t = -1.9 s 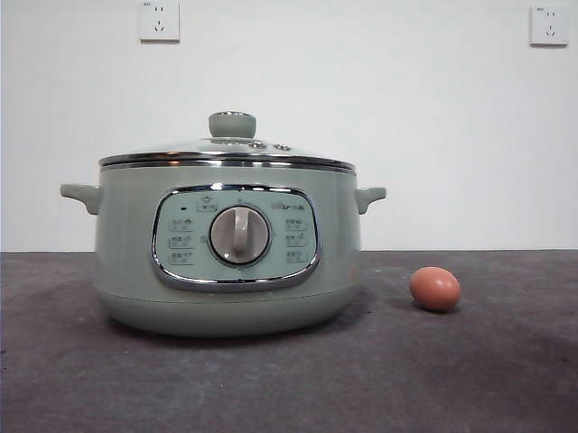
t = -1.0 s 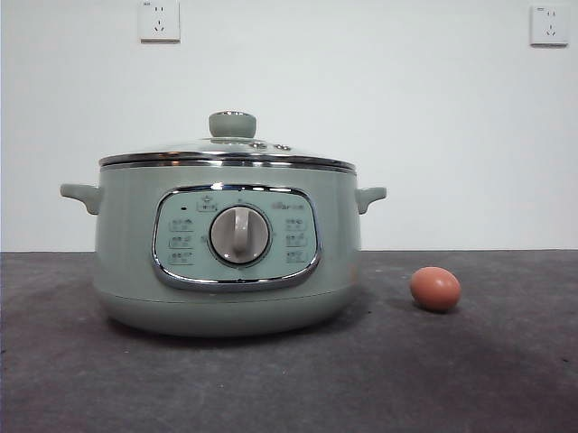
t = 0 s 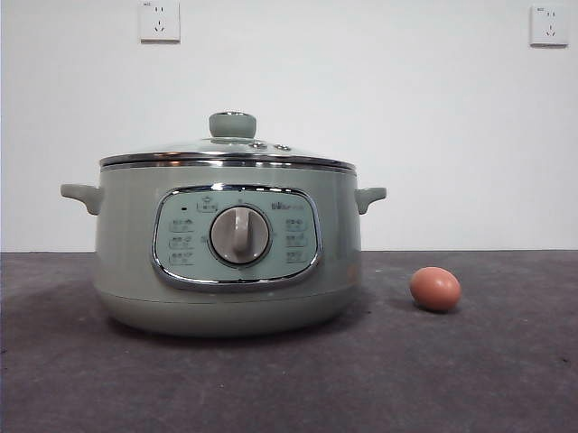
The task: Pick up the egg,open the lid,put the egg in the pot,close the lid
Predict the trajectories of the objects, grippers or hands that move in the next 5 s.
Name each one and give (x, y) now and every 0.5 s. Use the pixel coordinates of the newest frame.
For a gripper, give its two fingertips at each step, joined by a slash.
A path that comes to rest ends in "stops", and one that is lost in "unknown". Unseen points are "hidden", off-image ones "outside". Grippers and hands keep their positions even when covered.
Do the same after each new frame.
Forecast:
glass pot lid with green knob: (228, 148) (228, 148) (228, 148) (228, 148) (228, 148) (228, 148) (228, 148) (226, 147) (201, 14) hidden hidden
left gripper: outside outside outside outside (142, 32)/(188, 0) (186, 105)/(239, 85) (213, 137)/(255, 129) (213, 136)/(254, 129) outside outside outside
right gripper: outside outside outside outside outside outside outside outside (505, 46)/(576, 52) (441, 181)/(514, 188) (406, 275)/(467, 278)

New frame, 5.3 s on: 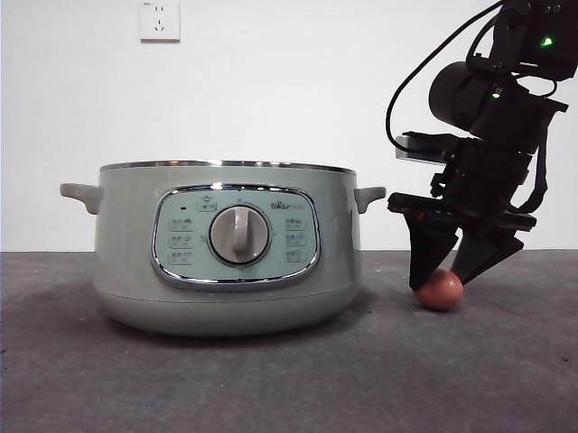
brown egg: (438, 290) (414, 195) (327, 61) hidden hidden hidden hidden hidden hidden hidden hidden
glass pot lid with green knob: hidden hidden hidden hidden hidden hidden hidden hidden (191, 98) (218, 136) (227, 148)
left gripper: outside outside outside outside outside outside outside outside (178, 73)/(220, 64) (205, 119)/(247, 111) (213, 137)/(256, 128)
right gripper: (414, 289)/(456, 285) (392, 194)/(433, 194) (307, 56)/(346, 63) (201, 166)/(243, 169) (211, 240)/(254, 240) (216, 149)/(271, 158) (218, 83)/(281, 98) outside outside outside outside

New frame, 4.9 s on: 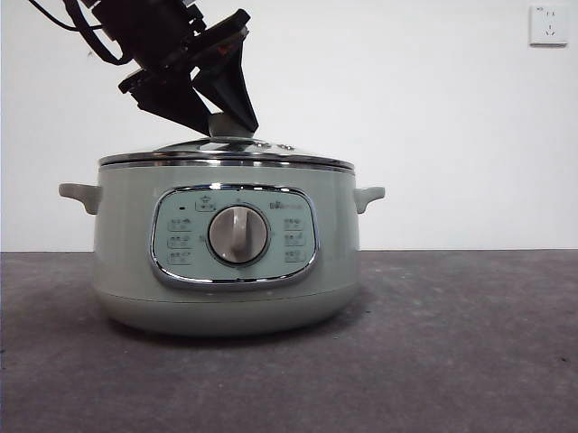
left gripper: (214, 137)/(256, 129) (209, 136)/(257, 124) (172, 39)/(219, 7) outside outside outside outside outside outside outside outside

